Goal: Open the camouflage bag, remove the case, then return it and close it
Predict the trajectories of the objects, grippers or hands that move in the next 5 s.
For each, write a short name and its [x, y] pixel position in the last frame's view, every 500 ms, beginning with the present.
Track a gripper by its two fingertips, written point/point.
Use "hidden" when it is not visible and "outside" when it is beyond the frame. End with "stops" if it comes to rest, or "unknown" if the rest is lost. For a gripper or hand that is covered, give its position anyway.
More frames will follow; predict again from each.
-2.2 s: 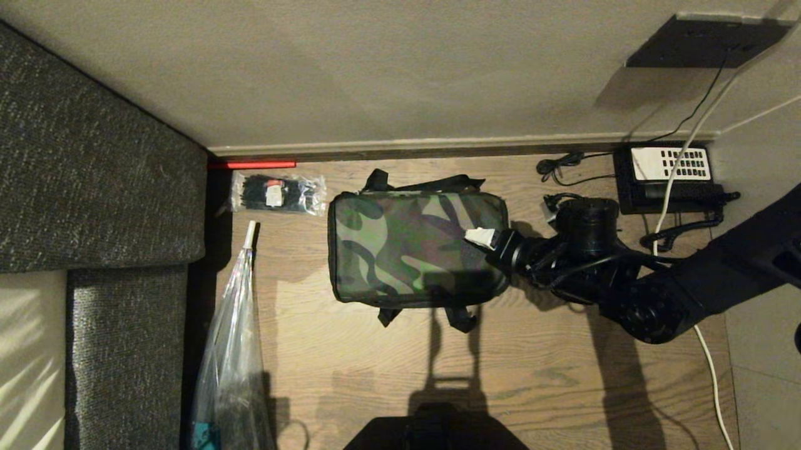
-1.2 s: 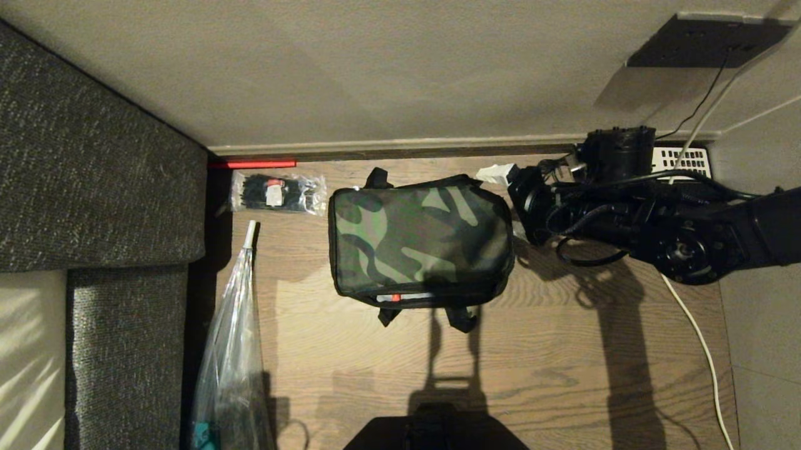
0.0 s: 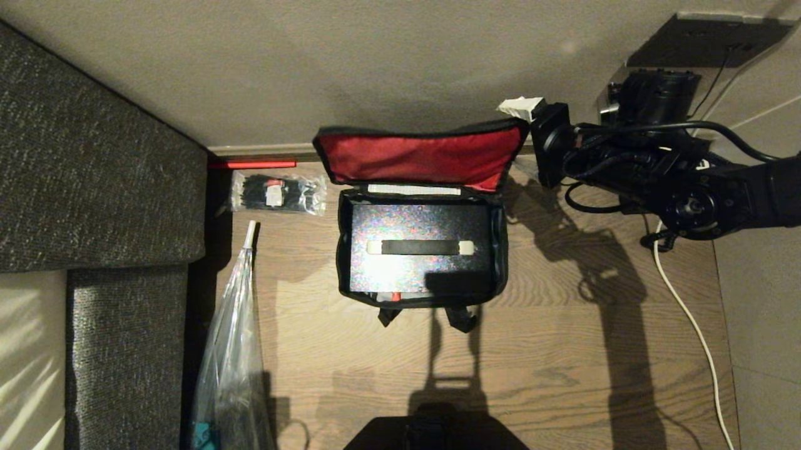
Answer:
camouflage bag with red-lined lid: [422, 217] [423, 201] stops
robot's right gripper: [496, 100]/[509, 155] [502, 91]/[514, 146] [523, 89]/[528, 120] [540, 175]/[540, 176] [660, 335]/[660, 335] outside outside outside stops

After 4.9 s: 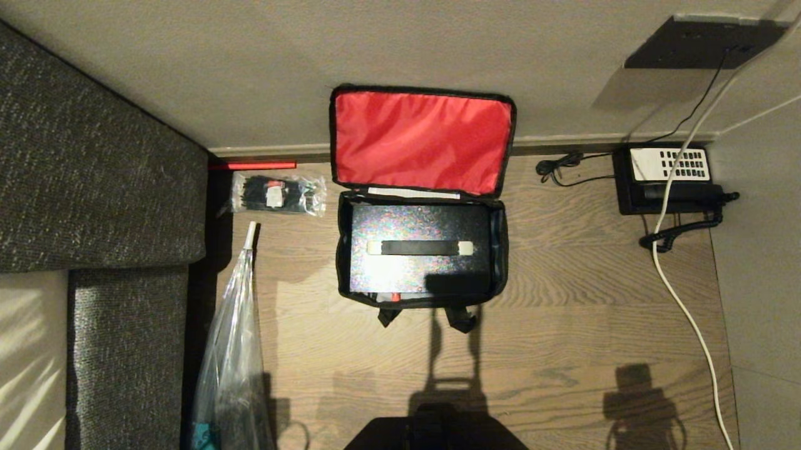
camouflage bag with red-lined lid: [422, 199] [422, 199] [422, 199] [422, 201] [421, 213] [420, 231] [420, 246] [419, 248] [418, 240] stops
black case with handle: [421, 251] [421, 251] [421, 251] [421, 252] [420, 261] [419, 273] [418, 284] [418, 283] [418, 273] stops

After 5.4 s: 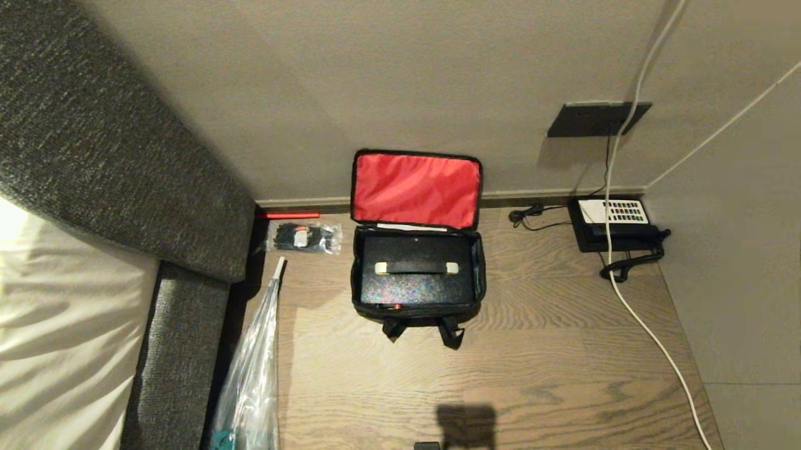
camouflage bag with red-lined lid: [418, 240] [418, 240] [418, 240] [418, 240] [418, 240] [418, 240] [418, 240] [418, 240] [418, 224] [419, 208] [419, 206]
black case with handle: [418, 273] [418, 273] [418, 273] [418, 273] [418, 273] [418, 273] [418, 273] [418, 273] [418, 262] [418, 250] [418, 248]
robot's right gripper: outside outside [582, 270]/[584, 270] [478, 246]/[480, 245] [450, 276]/[480, 262] [451, 306]/[493, 281] [450, 302]/[498, 274] [454, 306]/[504, 277] [454, 304]/[506, 275] stops

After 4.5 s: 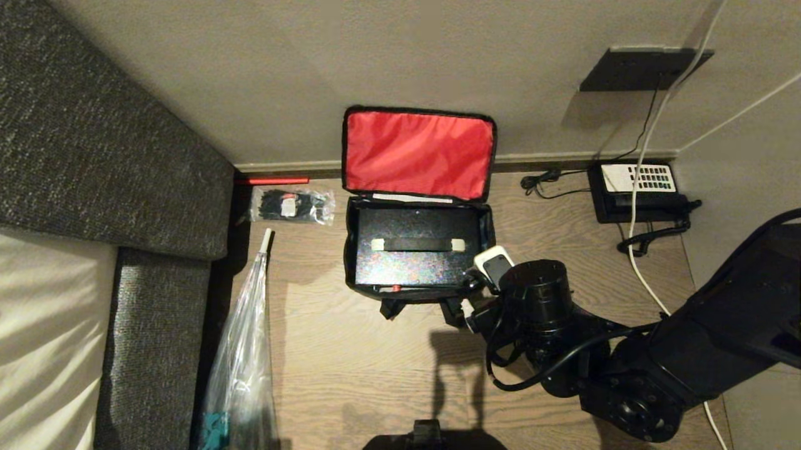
camouflage bag with red-lined lid: [419, 207] [419, 207] [414, 214] [413, 215] [413, 215] [413, 216] [414, 223] [414, 230] stops
black case with handle: [418, 249] [418, 248] [412, 257] [412, 259] [412, 259] [412, 260] [412, 266] [413, 273] stops
robot's right gripper: [456, 304]/[509, 274] [458, 304]/[511, 274] [458, 304]/[511, 274] [459, 306]/[511, 276] [457, 303]/[510, 272] [455, 304]/[507, 272] [453, 306]/[505, 274] [453, 308]/[504, 276] [454, 309]/[504, 275] [448, 292]/[489, 249] [435, 260]/[461, 213]

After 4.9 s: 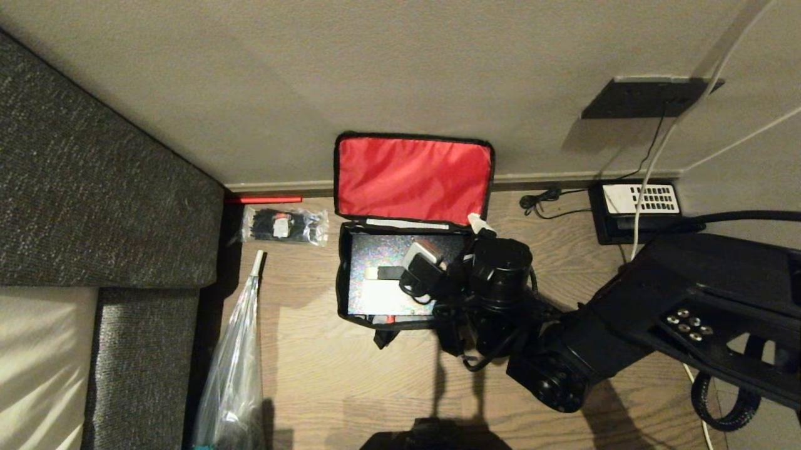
black case with handle: [413, 276] [413, 276] [413, 276] [413, 276] [413, 275] [414, 274] [416, 272] [415, 268] [414, 264] stops
robot's right gripper: [431, 262]/[461, 215] [440, 276]/[461, 231] [422, 275]/[451, 232] [414, 286]/[443, 244] [410, 289]/[438, 247] [410, 284]/[437, 244] [410, 264]/[439, 226] [408, 248]/[441, 211] [410, 248]/[441, 211] [414, 235]/[446, 199] [417, 231]/[448, 196]

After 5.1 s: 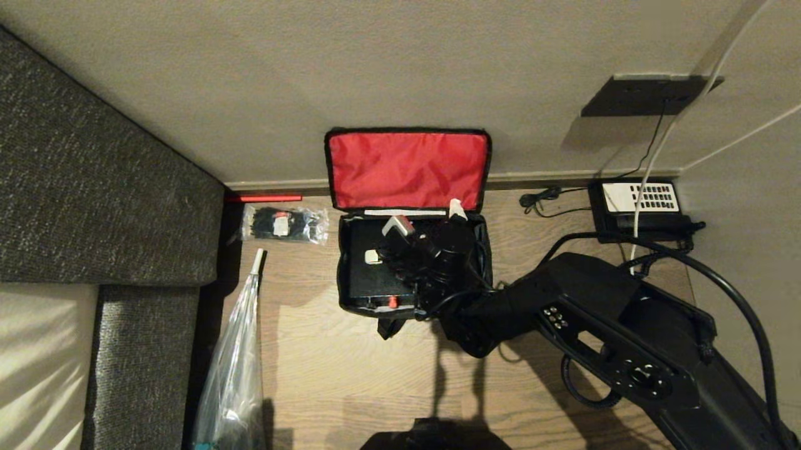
camouflage bag with red-lined lid: [412, 225] [412, 226] [419, 223] [418, 225] [403, 234] [403, 231] [402, 229] [404, 241] stops
black case with handle: [414, 261] [414, 264] [420, 263] [417, 265] [402, 265] [400, 253] [399, 234] [428, 228] [520, 236] [619, 260] [640, 276]
robot's right gripper: [417, 232]/[448, 197] [418, 234]/[437, 211] [422, 230]/[426, 226] [416, 242]/[419, 237] [398, 230]/[402, 224] [388, 219]/[393, 213] [395, 188]/[401, 182] [428, 177]/[435, 169] [566, 198]/[574, 190] [674, 226]/[685, 220] [686, 247]/[697, 242]

